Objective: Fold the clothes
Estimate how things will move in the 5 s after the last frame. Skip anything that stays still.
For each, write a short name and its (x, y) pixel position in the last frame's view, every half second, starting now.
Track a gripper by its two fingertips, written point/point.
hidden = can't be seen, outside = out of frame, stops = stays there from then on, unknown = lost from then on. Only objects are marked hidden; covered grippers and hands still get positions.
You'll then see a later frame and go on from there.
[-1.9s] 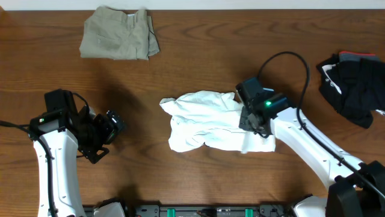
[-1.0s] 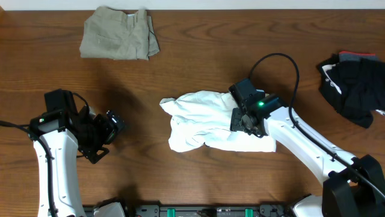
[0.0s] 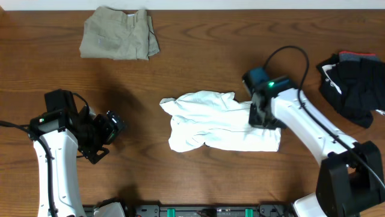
robot's right gripper: (267, 125)/(268, 125) (285, 122)/(286, 122) (281, 120)/(281, 120) (276, 120)/(278, 120) (262, 125)/(267, 125) (239, 132)/(263, 130) (221, 100)/(248, 102) (282, 91)/(282, 91) (261, 107)/(261, 107) (252, 112)/(252, 112) (261, 115)/(261, 115)

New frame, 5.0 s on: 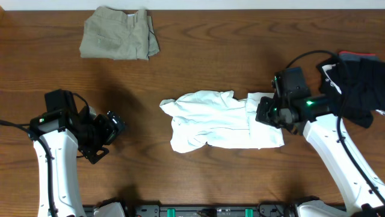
robot's right gripper: (261, 115)/(261, 115) (257, 139)/(259, 140) (256, 128)/(258, 129) (257, 93)/(263, 96) (248, 99)/(252, 103) (244, 106)/(247, 110) (247, 96)/(248, 98) (241, 124)/(245, 129) (240, 129)/(242, 133) (244, 101)/(250, 101) (238, 97)/(243, 101)

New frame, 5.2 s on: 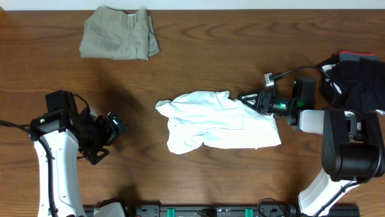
white T-shirt with black print: (220, 122) (220, 122) (220, 122) (220, 122) (220, 122) (220, 122) (219, 122) (217, 123) (200, 124) (182, 124) (176, 124)
robot's left gripper: (109, 149)/(129, 127) (115, 141)/(137, 124) (141, 139)/(160, 126) (160, 128)/(178, 119) (162, 128)/(180, 118) (171, 125)/(187, 116) (175, 126)/(184, 120) (178, 127)/(179, 126) (159, 129)/(159, 129) (138, 121)/(138, 121) (143, 120)/(144, 119)
robot's right gripper: (238, 96)/(242, 101) (245, 83)/(252, 83) (263, 105)/(285, 116) (276, 121)/(305, 134) (277, 125)/(306, 137) (277, 127)/(306, 139) stops

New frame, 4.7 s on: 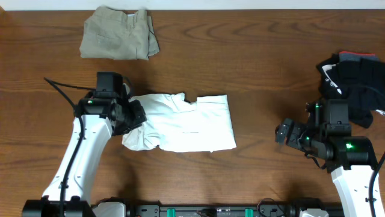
white T-shirt with black print: (177, 124) (176, 124) (173, 124) (170, 124) (170, 124) (170, 124) (173, 124) (164, 128) (163, 130) (171, 132) (174, 132)
robot's left gripper: (140, 120)/(141, 119) (142, 120)/(143, 120) (122, 127)/(131, 121) (110, 132)/(132, 117) (116, 139)/(136, 124) (126, 134)/(141, 122) (140, 129)/(142, 128) (134, 136)/(135, 136) (129, 131)/(130, 130) (150, 135)/(151, 135) (154, 134)/(155, 134)
robot's right gripper: (277, 129)/(307, 140) (277, 130)/(306, 141) (277, 131)/(307, 142) (277, 131)/(307, 142) (277, 131)/(307, 142) (277, 132)/(307, 143) (277, 132)/(307, 143) (277, 130)/(306, 141) (261, 126)/(289, 133) (221, 128)/(243, 130) (211, 134)/(221, 136)

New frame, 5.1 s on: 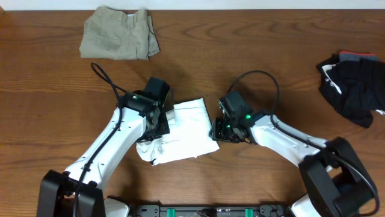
robot's left gripper: (154, 134)/(155, 134) (166, 132)/(167, 132) (170, 132)/(179, 131) (175, 134)/(188, 132) (193, 130)/(213, 131) (144, 132)/(173, 129) (134, 130)/(161, 120) (147, 124)/(170, 115) (153, 126)/(175, 117) stops
robot's right gripper: (210, 134)/(220, 136) (201, 138)/(211, 140) (198, 141)/(209, 142) (201, 138)/(215, 141) (215, 132)/(233, 136) (204, 111)/(211, 110) (187, 127)/(193, 126) (192, 129)/(200, 129) (195, 129)/(202, 129) (191, 120)/(200, 120) (195, 127)/(198, 127)

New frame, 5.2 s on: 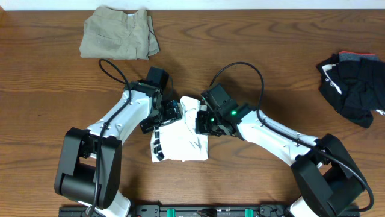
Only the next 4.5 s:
white T-shirt with black print: (179, 130) (191, 130) stops
robot's left gripper: (155, 127)/(178, 118) (156, 127)/(178, 119) (146, 130)/(169, 120) (132, 135)/(156, 123) (141, 143)/(164, 131) (148, 152)/(169, 140) stops
robot's right gripper: (198, 128)/(198, 128) (212, 120)/(212, 120) (226, 117)/(230, 117) (192, 128)/(203, 124) (183, 138)/(194, 131) (190, 134)/(194, 132) (187, 135)/(198, 130) (186, 136)/(193, 132) (188, 136)/(191, 134) (194, 126)/(194, 126)

